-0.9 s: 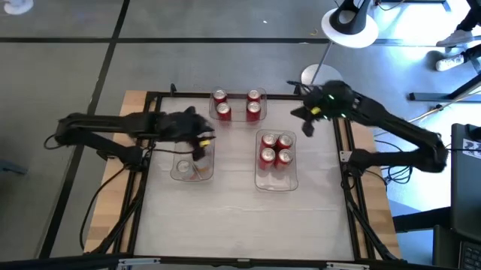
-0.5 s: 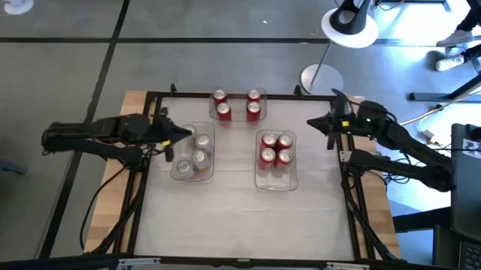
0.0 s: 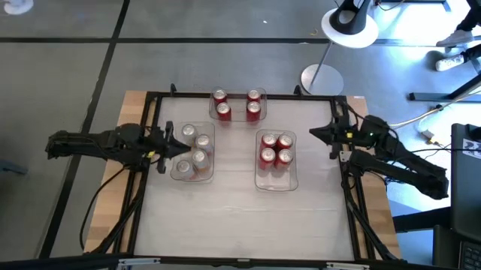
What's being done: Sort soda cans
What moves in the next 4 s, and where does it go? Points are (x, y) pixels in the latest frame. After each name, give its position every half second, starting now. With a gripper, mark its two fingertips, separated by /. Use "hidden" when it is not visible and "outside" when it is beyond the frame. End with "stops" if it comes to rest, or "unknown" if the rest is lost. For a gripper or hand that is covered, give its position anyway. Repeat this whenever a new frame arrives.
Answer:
robot's right gripper: (309, 131)/(309, 131) (307, 138)/(307, 137) (304, 137)/(304, 137) stops

